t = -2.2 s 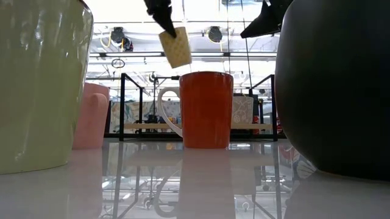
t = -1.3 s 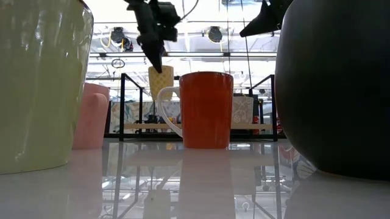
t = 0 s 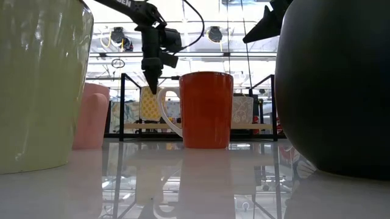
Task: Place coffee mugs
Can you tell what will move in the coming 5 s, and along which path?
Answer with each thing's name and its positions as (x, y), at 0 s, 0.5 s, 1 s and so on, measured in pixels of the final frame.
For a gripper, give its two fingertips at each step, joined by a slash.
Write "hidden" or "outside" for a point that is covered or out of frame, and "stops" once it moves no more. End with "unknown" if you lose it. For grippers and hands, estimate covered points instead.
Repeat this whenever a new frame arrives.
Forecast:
robot's left gripper: (154, 94)/(154, 93) (149, 100)/(149, 100) (149, 99)/(148, 100) (152, 80)/(152, 83) (156, 42)/(158, 42) (151, 34)/(152, 32) (179, 37)/(179, 35) (191, 27)/(191, 21) (205, 16)/(205, 3) (212, 74)/(211, 74) (225, 54)/(227, 55)
robot's right gripper: (244, 37)/(252, 36) (244, 37)/(252, 36) (244, 37)/(252, 36) (244, 37)/(252, 36) (244, 36)/(253, 37) (242, 30)/(249, 39) (239, 43)/(245, 50) (243, 43)/(244, 47) (249, 38)/(245, 40) (250, 37)/(246, 41) (252, 34)/(247, 39)

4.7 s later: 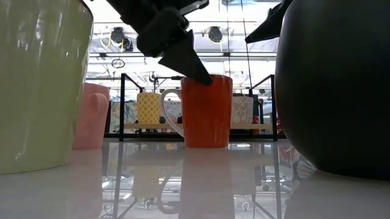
red mug with white handle: (205, 111) (205, 111) (205, 111) (205, 110) (212, 71) (193, 26) (208, 0) (207, 4) stops
robot's left gripper: (210, 80)/(211, 83) (217, 66)/(221, 67) (210, 75)/(216, 80) (216, 85)/(220, 87) (218, 46)/(218, 46) (179, 2)/(178, 3) outside outside outside outside outside
robot's right gripper: (251, 34)/(246, 39) (252, 33)/(247, 39) (251, 32)/(246, 38) (248, 27)/(245, 35) (239, 12)/(238, 23) outside outside/(232, 1) outside/(213, 28) outside/(204, 20) outside/(203, 19) outside/(203, 20)

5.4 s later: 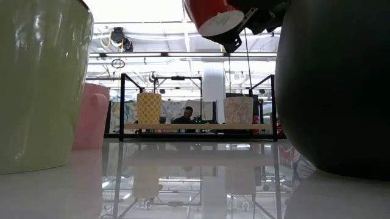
red mug with white handle: (211, 5) (203, 3) (192, 6) (186, 13) (188, 24) (193, 25) (197, 20) (201, 14) (202, 24) (202, 44) (202, 64)
robot's left gripper: outside outside outside outside (183, 5)/(184, 0) (190, 13)/(190, 12) (194, 14)/(194, 14) outside (207, 13)/(207, 13) (202, 41)/(202, 41) (203, 52)/(203, 52)
robot's right gripper: outside/(201, 22) outside/(197, 21) outside/(196, 24) (198, 11)/(196, 34) (198, 37)/(207, 44) (205, 39)/(215, 44) (213, 43)/(224, 46) (240, 44)/(251, 47) (259, 42)/(271, 41) (268, 43)/(279, 44) (266, 41)/(279, 41)

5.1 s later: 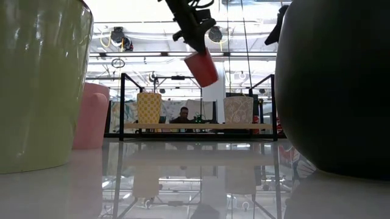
red mug with white handle: (202, 68) (203, 85) (203, 94) (204, 99) (206, 104) (208, 105) (209, 105) stops
robot's left gripper: (205, 53)/(205, 53) (208, 74)/(209, 74) (209, 79)/(210, 78) (210, 86)/(211, 86) (213, 87)/(215, 86) (213, 80)/(218, 79) (202, 73)/(206, 73) (205, 103)/(208, 106) (205, 110)/(208, 112) (206, 108)/(209, 111) (206, 77)/(209, 79)
robot's right gripper: (266, 41)/(279, 41) (268, 40)/(281, 41) (269, 41)/(281, 42) (268, 40)/(281, 42) (268, 40)/(281, 42) (268, 40)/(281, 42) (271, 49)/(283, 49) (271, 49)/(283, 49) (269, 45)/(281, 46) stops

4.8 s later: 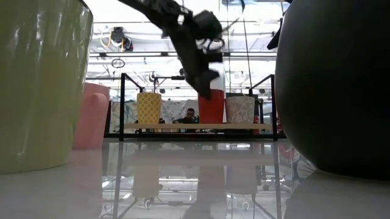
robot's left gripper: (206, 97)/(209, 99) (197, 57)/(200, 58) (170, 35)/(173, 33) (154, 11)/(155, 5) outside outside outside outside outside outside outside
robot's right gripper: (268, 45)/(280, 45) (262, 33)/(267, 41) (249, 9)/(251, 27) outside/(243, 18) outside outside outside outside outside outside outside

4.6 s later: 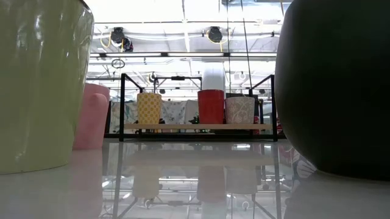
black mug with red interior: hidden hidden hidden (246, 0) (238, 13) (232, 24) (217, 27) (217, 26) (220, 26) (223, 22) (225, 15)
robot's right gripper: outside outside outside outside outside (239, 2)/(239, 3) (224, 15)/(224, 16) (225, 15)/(224, 15) outside/(234, 1) outside outside

